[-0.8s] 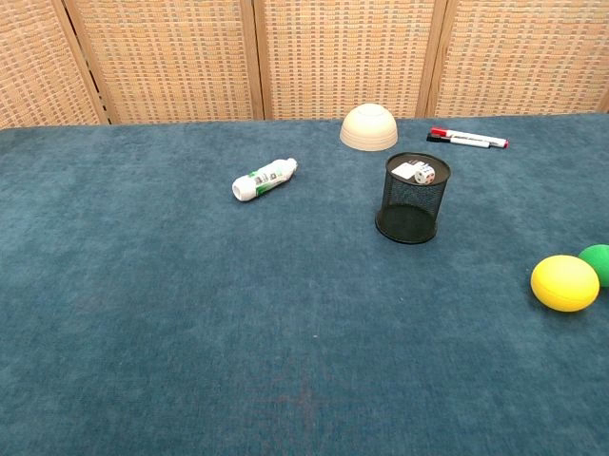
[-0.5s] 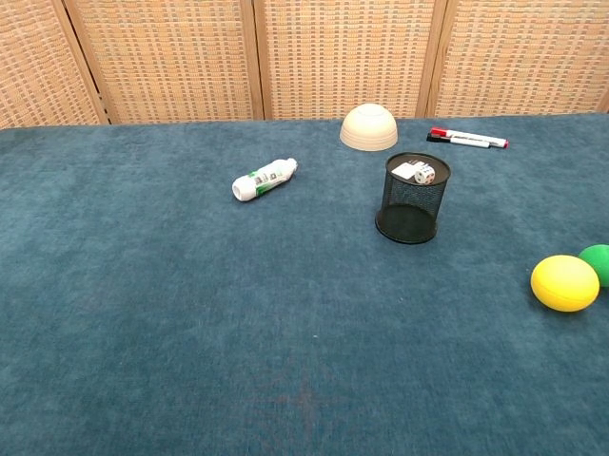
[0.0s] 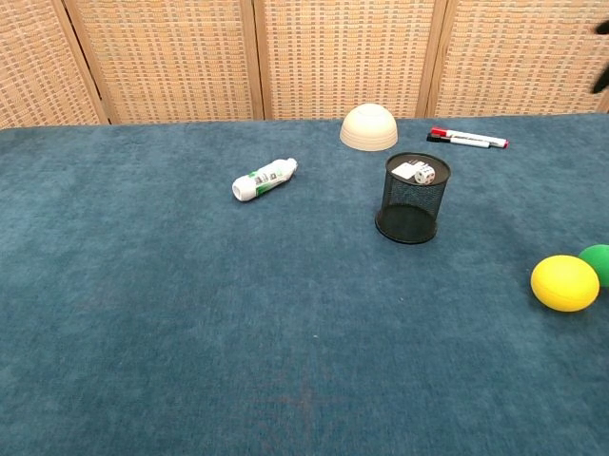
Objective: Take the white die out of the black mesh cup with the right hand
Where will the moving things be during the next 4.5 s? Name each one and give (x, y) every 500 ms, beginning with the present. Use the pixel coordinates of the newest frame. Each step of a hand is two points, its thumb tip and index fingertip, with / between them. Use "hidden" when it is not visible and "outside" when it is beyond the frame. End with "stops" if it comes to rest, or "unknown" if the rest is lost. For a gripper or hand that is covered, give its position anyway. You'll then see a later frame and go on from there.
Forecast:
white die: (424, 175) (424, 175) (424, 175) (424, 175) (424, 175) (425, 175) (426, 171) (403, 135) (336, 212) (271, 322)
five-fingered robot hand: (594, 91)/(597, 30) (472, 132)/(450, 102) (431, 169)/(406, 146) (436, 174)/(411, 151) (438, 179)/(416, 159) (438, 184)/(420, 165) (435, 180)/(423, 161) (413, 144)/(400, 124) (383, 133)/(336, 70) (471, 118)/(417, 19)

